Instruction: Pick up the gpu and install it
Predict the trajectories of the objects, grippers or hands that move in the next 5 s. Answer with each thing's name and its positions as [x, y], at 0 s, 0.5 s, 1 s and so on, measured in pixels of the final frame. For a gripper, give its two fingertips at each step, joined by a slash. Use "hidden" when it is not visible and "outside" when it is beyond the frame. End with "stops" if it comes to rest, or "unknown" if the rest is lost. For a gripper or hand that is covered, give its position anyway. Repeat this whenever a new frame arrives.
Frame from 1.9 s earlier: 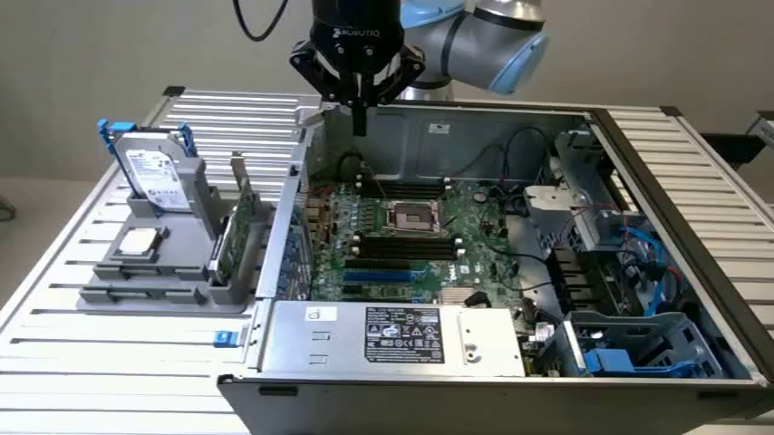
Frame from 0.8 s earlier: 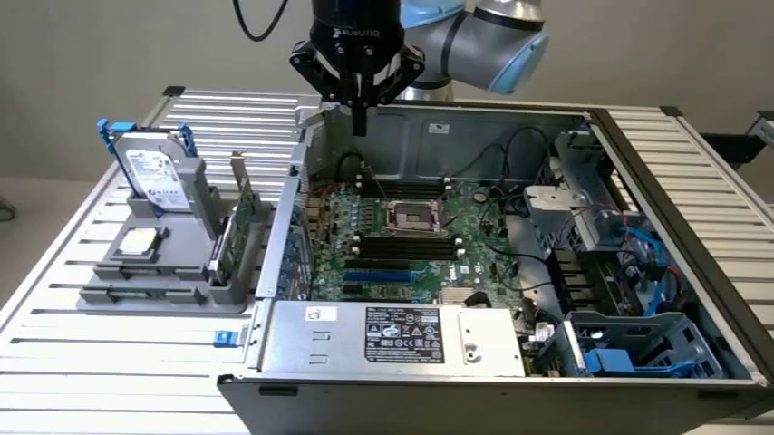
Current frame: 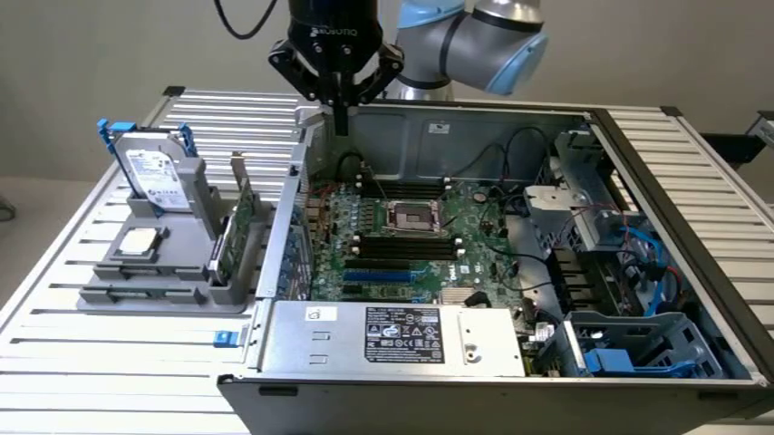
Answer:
gripper: [343, 129]/[342, 129] [322, 129]/[321, 129] [301, 128]/[300, 128] [280, 127]/[279, 127] [258, 127]/[257, 127] [236, 126]/[236, 126] [215, 126]/[214, 126] [197, 125]/[197, 125] stops

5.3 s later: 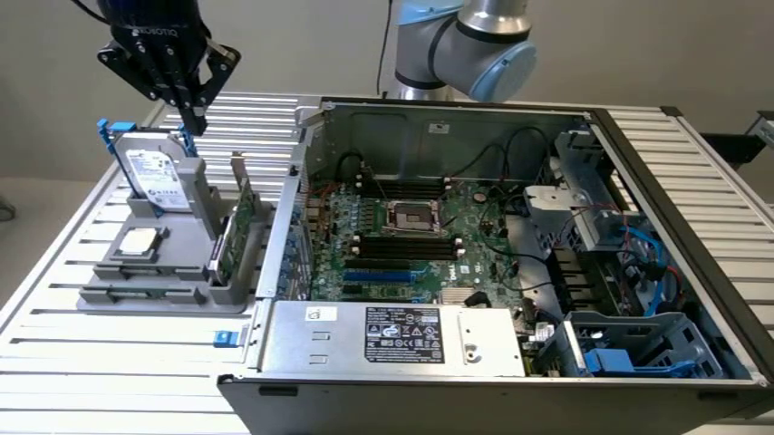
gripper: [198, 129]/[197, 129] [201, 135]/[199, 135] [211, 143]/[192, 141] [217, 151]/[188, 149] [218, 160]/[189, 158] [219, 168]/[190, 166] [219, 177]/[191, 176] [220, 187]/[192, 185] [221, 194]/[193, 193] [223, 200]/[195, 198] [225, 205]/[197, 204]

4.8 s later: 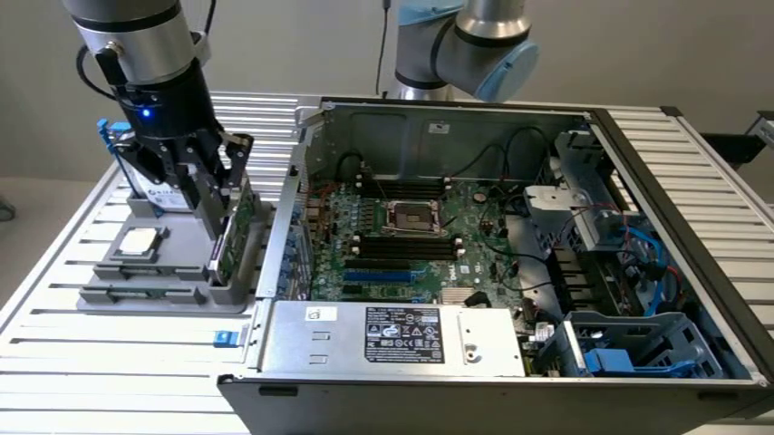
gripper: [224, 203]/[197, 202] [226, 208]/[199, 207] [228, 213]/[201, 212] [230, 218]/[203, 217] [232, 222]/[205, 222] [234, 227]/[208, 227] [236, 231]/[211, 231] stops

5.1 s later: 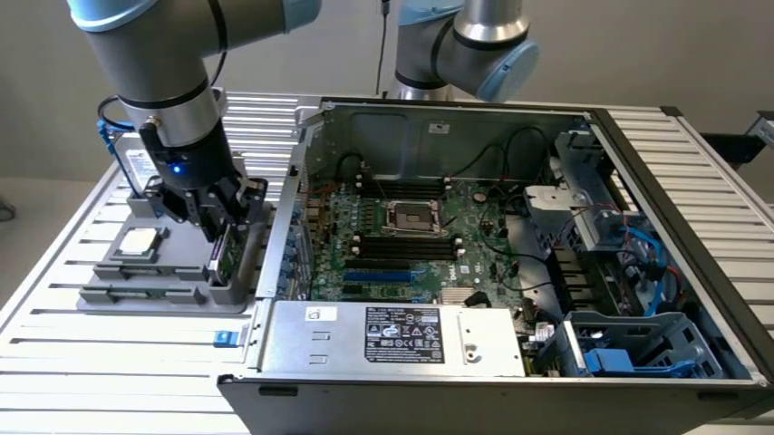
green graphics card: [233, 231] [233, 231] [233, 231] [233, 230] [231, 228] [227, 220] [222, 209] [218, 198] [214, 188] [211, 177] [209, 168]
gripper: [240, 235]/[215, 235] [236, 236]/[218, 235] [233, 236]/[220, 235] [233, 236]/[220, 235] [232, 234]/[219, 233] [228, 225]/[215, 224] [224, 213]/[210, 213] [220, 200]/[206, 200] [215, 186]/[200, 186] [212, 175]/[197, 175] [210, 165]/[195, 165]

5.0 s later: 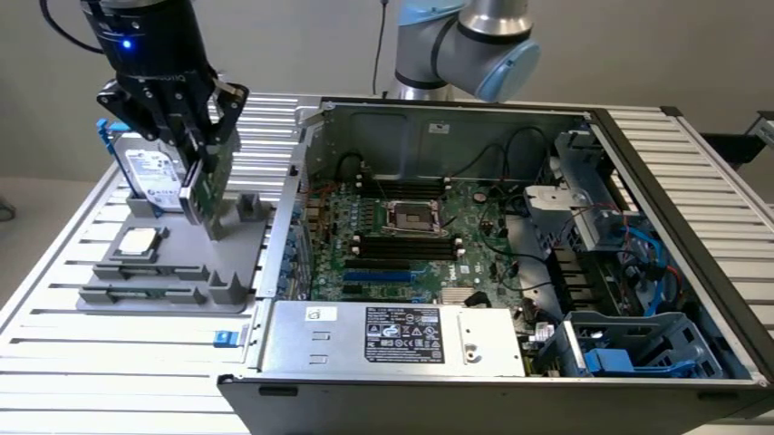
green graphics card: [209, 168] [210, 160] [212, 153] [216, 146] [229, 142] [243, 136] [258, 129] [276, 122] [295, 121] [314, 124] [334, 128]
gripper: [210, 165]/[195, 165] [210, 156]/[195, 155] [213, 147]/[197, 147] [218, 140]/[202, 139] [230, 134]/[214, 133] [245, 128]/[229, 128] [261, 119]/[245, 118] [280, 110]/[263, 109] [301, 108]/[285, 107] [324, 108]/[307, 107] [346, 110]/[330, 108]

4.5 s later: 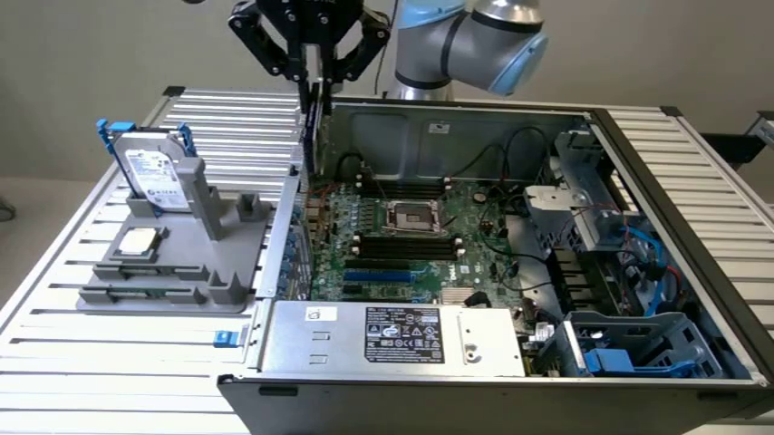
green graphics card: [314, 124] [334, 128] [353, 132] [372, 135] [392, 139] stops
gripper: [324, 108]/[307, 107] [346, 110]/[330, 108] [368, 115]/[352, 114] [390, 124]/[374, 123] [398, 130]/[382, 129] stops

